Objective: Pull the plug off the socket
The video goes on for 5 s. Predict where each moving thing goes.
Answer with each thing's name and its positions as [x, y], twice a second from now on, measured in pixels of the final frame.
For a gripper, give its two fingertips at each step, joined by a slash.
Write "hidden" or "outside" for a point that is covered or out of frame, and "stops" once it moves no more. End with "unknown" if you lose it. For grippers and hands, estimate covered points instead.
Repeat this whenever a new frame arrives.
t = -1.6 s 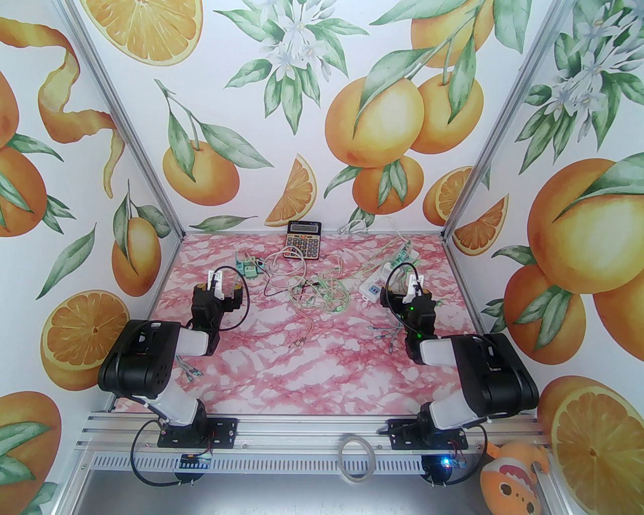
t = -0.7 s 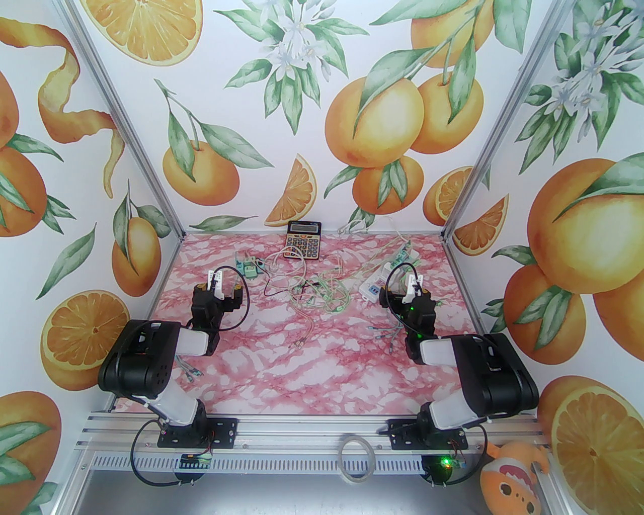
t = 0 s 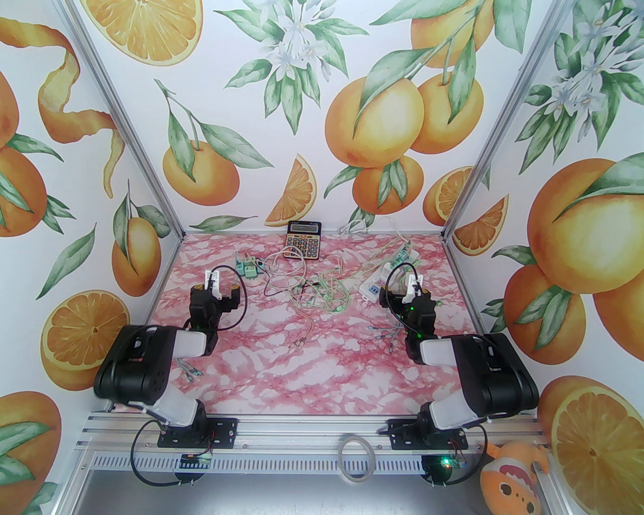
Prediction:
white power strip: [385, 276] [385, 276] [385, 276] [385, 276] [385, 276] [383, 277] [361, 289] [340, 300] [331, 307] stops
white charger plug: [381, 277] [381, 277] [381, 277] [381, 277] [381, 277] [381, 277] hidden hidden hidden [330, 304] hidden
teal charger with green cable: [390, 268] [390, 268] [390, 268] hidden hidden hidden hidden hidden hidden hidden [335, 295]
teal charger with blue cable: [397, 260] [397, 260] [397, 260] [397, 260] hidden hidden hidden hidden hidden hidden [340, 285]
pink charger plug: [404, 252] [404, 252] [404, 252] [404, 252] hidden hidden hidden hidden hidden [343, 276] [343, 276]
left gripper: [195, 287]/[236, 286] [196, 282]/[228, 282] [219, 281]/[244, 282] [265, 283]/[287, 287] [268, 286]/[290, 290] [266, 288]/[288, 292] [267, 290]/[289, 294] [268, 292]/[289, 297] [277, 297]/[298, 303] [298, 304]/[318, 312] [315, 304]/[335, 313]
right gripper: [384, 290]/[428, 291] [405, 283]/[433, 288] [409, 277]/[428, 286] [392, 271]/[409, 283] [384, 263]/[401, 276] [380, 266]/[395, 278] [357, 277]/[374, 287] [334, 288]/[353, 296] [333, 294]/[351, 303] [356, 298]/[370, 311] [369, 303]/[376, 317]

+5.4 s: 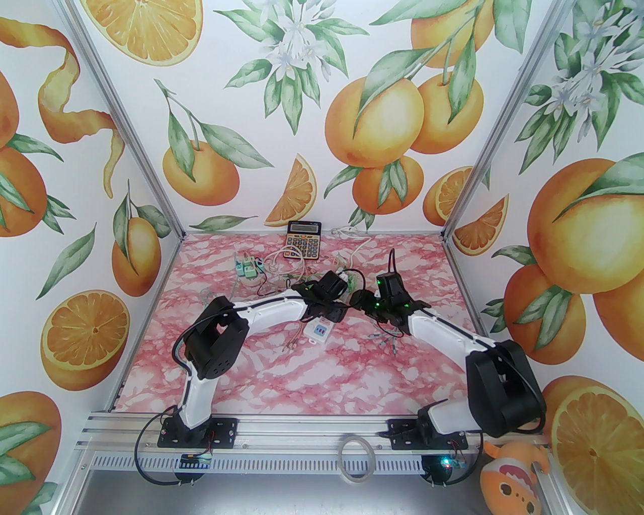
left gripper: [320, 303]/[340, 311] [321, 303]/[339, 310] [323, 303]/[337, 308] [317, 298]/[331, 303] [323, 303]/[337, 308] [311, 302]/[325, 307] [299, 301]/[313, 306] [279, 330]/[294, 334] [267, 348]/[280, 354] [270, 349]/[274, 364] [274, 327]/[283, 346]
right gripper: [359, 301]/[364, 314] [348, 295]/[349, 308] [343, 295]/[343, 306] [344, 295]/[344, 306] [344, 295]/[344, 306] [345, 294]/[345, 305] [345, 294]/[346, 305] [351, 287]/[354, 300] [355, 284]/[359, 297] stops

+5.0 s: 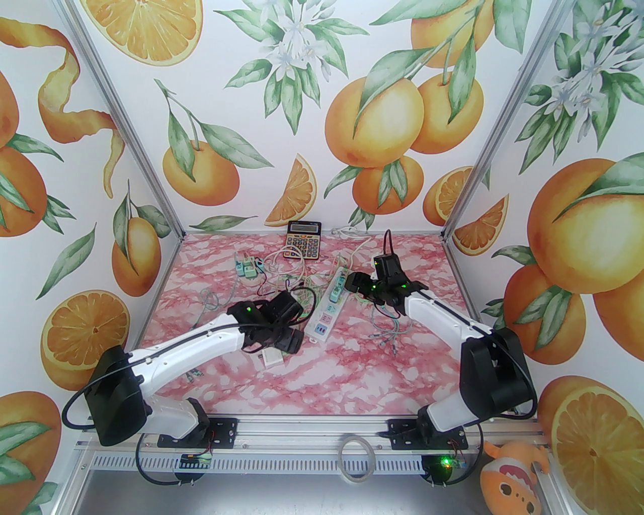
left gripper: [274, 327]/[283, 346] [307, 302]/[324, 313] [325, 292]/[344, 301] [326, 292]/[343, 300] [327, 292]/[343, 300] [330, 293]/[340, 298] [330, 289]/[340, 294] [329, 285]/[339, 290] [326, 281]/[336, 286] [333, 285]/[343, 290] [344, 288]/[354, 295]
right gripper: [356, 287]/[360, 300] [357, 296]/[361, 309] [358, 302]/[362, 315] [357, 303]/[361, 316] [347, 296]/[350, 308] [344, 291]/[347, 303] [344, 291]/[347, 303] [347, 291]/[350, 303] [361, 290]/[364, 303] [379, 297]/[383, 309] [391, 305]/[397, 318]

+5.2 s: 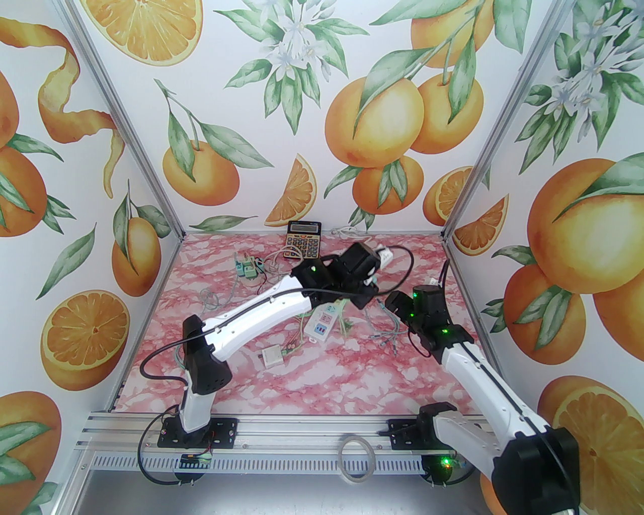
left gripper: [349, 290]/[359, 297] [331, 330]/[341, 337] [337, 338]/[349, 344] [338, 337]/[352, 345] [320, 306]/[337, 315] [313, 280]/[332, 288] [322, 280]/[340, 288] [323, 282]/[341, 290] [326, 283]/[344, 291] [330, 283]/[345, 290] [333, 283]/[346, 289]
right gripper: [396, 309]/[403, 322] [396, 305]/[403, 318] [395, 304]/[401, 317] [392, 304]/[398, 317] [383, 298]/[389, 311] [369, 288]/[373, 301] [359, 280]/[362, 294] [356, 279]/[359, 292] [355, 278]/[357, 291] [351, 278]/[353, 290] [349, 278]/[350, 289]

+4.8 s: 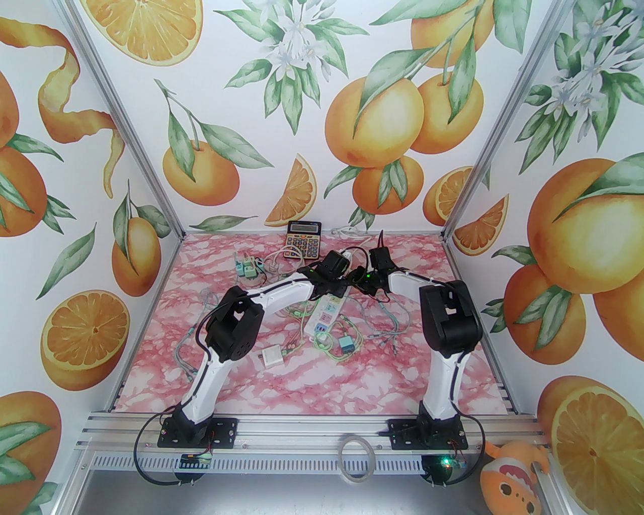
left gripper: [332, 283]/[346, 289] [334, 284]/[345, 289] [329, 276]/[340, 281] [338, 282]/[349, 287] [353, 297]/[363, 303] [371, 330]/[381, 337] [376, 348]/[387, 356] [372, 332]/[386, 345] [344, 287]/[360, 297] [327, 271]/[344, 279] [331, 271]/[348, 279]
right gripper: [349, 278]/[350, 289] [348, 278]/[349, 289] [348, 278]/[349, 289] [361, 277]/[362, 288] [403, 274]/[407, 287] [431, 289]/[436, 302] [428, 293]/[433, 306] [417, 290]/[422, 303] [387, 282]/[391, 295] [370, 274]/[373, 287] [363, 270]/[366, 283]

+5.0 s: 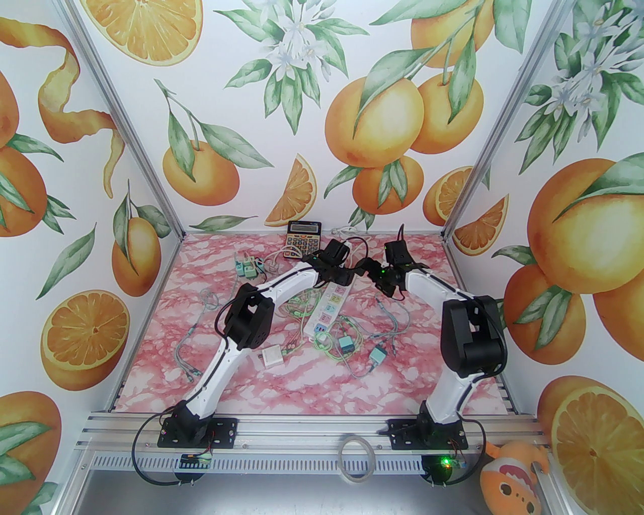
left gripper: [331, 271]/[348, 279] [333, 273]/[349, 280] [333, 273]/[344, 278] [334, 275]/[345, 280] [333, 274]/[344, 279] [331, 272]/[342, 277] [332, 275]/[343, 280] [337, 281]/[347, 286] [348, 296]/[358, 303] [372, 327]/[381, 335] [386, 343]/[394, 352]
right gripper: [363, 270]/[366, 283] [357, 274]/[359, 287] [351, 274]/[357, 288] [350, 276]/[356, 288] [350, 277]/[354, 287] [349, 277]/[353, 286] [358, 272]/[361, 282] [374, 262]/[377, 274] [398, 262]/[401, 275] [426, 274]/[431, 287] [432, 280]/[436, 293]

